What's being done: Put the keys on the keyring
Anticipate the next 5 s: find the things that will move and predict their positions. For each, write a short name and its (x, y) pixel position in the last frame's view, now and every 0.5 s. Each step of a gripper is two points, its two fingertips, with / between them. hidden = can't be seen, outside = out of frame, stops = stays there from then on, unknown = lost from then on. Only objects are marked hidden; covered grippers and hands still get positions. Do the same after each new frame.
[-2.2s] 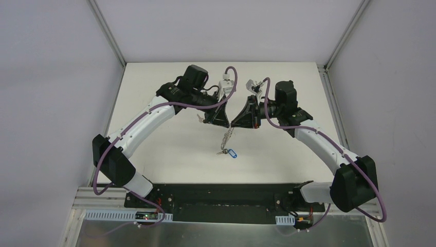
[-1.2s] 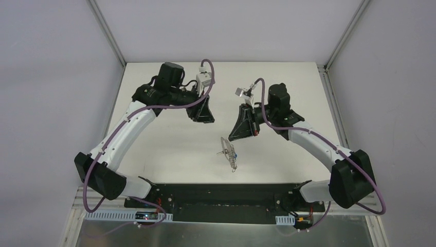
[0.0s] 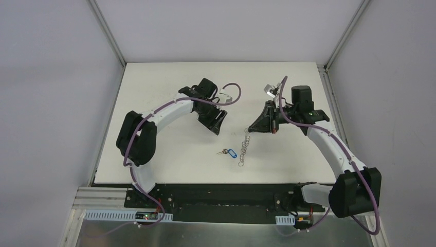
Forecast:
large metal keyring with small rings: (245, 146) (253, 137) (261, 144) (262, 145) (262, 147) (262, 149) (263, 152) (263, 153) (264, 148) (264, 149) (261, 152)
robot's left gripper: (211, 127)/(217, 133) (221, 134)/(226, 140) (228, 143)/(232, 150) (227, 148)/(230, 154) (228, 148)/(230, 153) (228, 149)/(230, 152) (228, 148)/(230, 152) (228, 148)/(230, 153) (228, 149)/(229, 151) stops
robot's right gripper: (248, 130)/(248, 130) (257, 132)/(257, 132) (266, 137)/(266, 137) (268, 140)/(268, 140) stops

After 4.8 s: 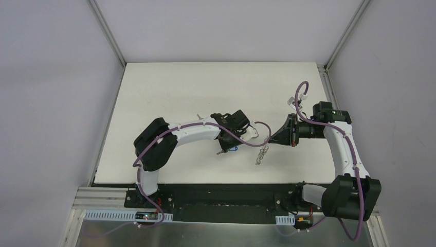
large metal keyring with small rings: (262, 151) (260, 155) (264, 150) (263, 150) (260, 154) (261, 154) (262, 152) (263, 151) (263, 150) (262, 152) (255, 143)
key with blue tag: (228, 150) (228, 150) (228, 150) (228, 150) (228, 149) (227, 149) (226, 148) (226, 147) (230, 145) (223, 141) (226, 133)
robot's left gripper: (227, 148)/(227, 149) (226, 145)/(228, 151) (226, 146)/(228, 152) (228, 146)/(229, 150) (227, 145)/(228, 148) (227, 143)/(228, 148) (226, 143)/(228, 149) (226, 145)/(227, 147) (227, 143)/(227, 144) (223, 138)/(223, 139) (227, 130)/(227, 130)
robot's right gripper: (268, 140)/(268, 140) (268, 140)/(268, 140) (268, 140)/(268, 140) (268, 140)/(268, 140) (268, 140)/(268, 140) (268, 140)/(268, 140) (268, 140)/(268, 140) (268, 140)/(268, 140) (268, 140)/(268, 140) (269, 141)/(269, 141) (261, 130)/(261, 130)

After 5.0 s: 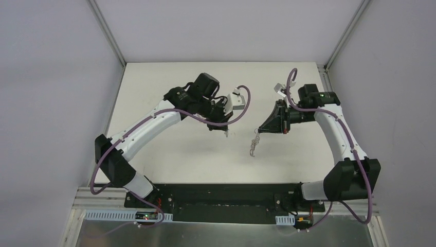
large metal keyring with small rings: (255, 143) (236, 142) (231, 142) (231, 142) (232, 143) (232, 143) (232, 143) (232, 143) (231, 140) (232, 137) (231, 133)
robot's right gripper: (259, 131)/(258, 130) (240, 129)/(240, 128) (233, 129)/(233, 129) (233, 130)/(233, 130) (233, 131)/(233, 131) (232, 131)/(232, 131) (233, 131)/(233, 131) (233, 130)/(233, 130) (232, 127)/(232, 127) (232, 124)/(232, 124) (235, 116)/(235, 116)

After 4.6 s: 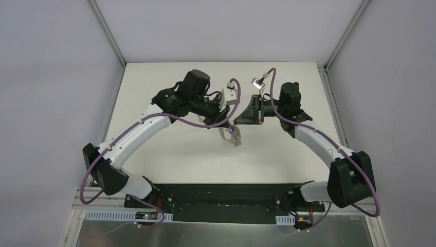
large metal keyring with small rings: (230, 134) (232, 132) (233, 129) (236, 128) (235, 129) (233, 129) (231, 129) (231, 133) (233, 139) (233, 132) (236, 127)
key with blue tag: (230, 130) (231, 125) (232, 123) (233, 121) (233, 122) (231, 123) (229, 124) (229, 126) (230, 129) (230, 123) (233, 117)
robot's left gripper: (230, 125)/(230, 126) (233, 122)/(233, 123) (230, 117)/(231, 120) (234, 112)/(236, 116) (236, 114)/(237, 115) (237, 114)/(238, 115) (232, 114)/(232, 114) (231, 122)/(231, 123) (233, 124)/(233, 125) (232, 114)/(234, 116) (237, 108)/(238, 110)
robot's right gripper: (234, 121)/(234, 121) (235, 115)/(235, 115) (236, 114)/(236, 114) (237, 114)/(237, 114) (237, 113)/(237, 113) (238, 114)/(238, 114) (239, 118)/(239, 117) (236, 125)/(235, 120) (232, 126)/(232, 126) (234, 113)/(234, 113) (236, 109)/(236, 109)

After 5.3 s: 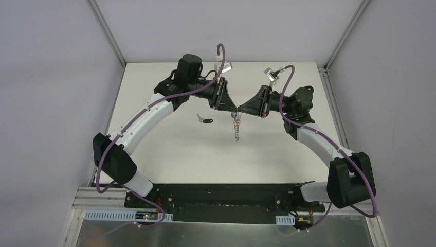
large metal keyring with small rings: (237, 125) (234, 127) (233, 131) (233, 138) (233, 138) (234, 132) (233, 128) (233, 131) (237, 137) (242, 128) (236, 128)
key with blue tag: (234, 115) (234, 117) (233, 126) (232, 131) (232, 129) (233, 126) (232, 124) (232, 126) (235, 128) (237, 124) (236, 124)
robot's left gripper: (237, 108)/(238, 109) (237, 108)/(238, 109) (235, 122)/(235, 123) (234, 124)/(234, 125) (234, 124)/(234, 125) (234, 116)/(236, 118) (233, 117)/(234, 118) (234, 123)/(235, 124) (233, 123)/(234, 125) (236, 115)/(237, 116) (235, 117)/(235, 117)
robot's right gripper: (238, 108)/(238, 108) (238, 108)/(238, 108) (238, 116)/(238, 112) (235, 124)/(234, 123) (233, 124)/(233, 124) (234, 115)/(234, 115) (236, 114)/(236, 112) (234, 120)/(234, 118) (234, 120)/(234, 120) (236, 110)/(236, 110) (238, 112)/(238, 110)

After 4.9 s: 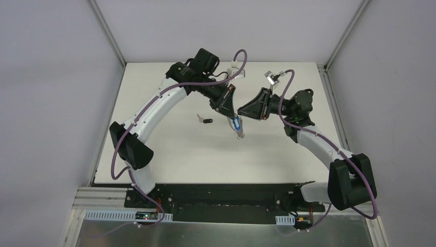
large metal keyring with small rings: (236, 126) (238, 138) (236, 136) (236, 122) (237, 121) (238, 126) (240, 128) (241, 128) (239, 128) (237, 131) (237, 135)
robot's right gripper: (238, 111)/(238, 110) (236, 118)/(235, 116) (235, 119)/(234, 119) (238, 107)/(238, 107) (239, 107)/(239, 107) (240, 110)/(240, 109) (239, 110)/(239, 110) (239, 110)/(239, 110) (240, 111)/(240, 111) (240, 115)/(240, 114) (240, 118)/(240, 116)

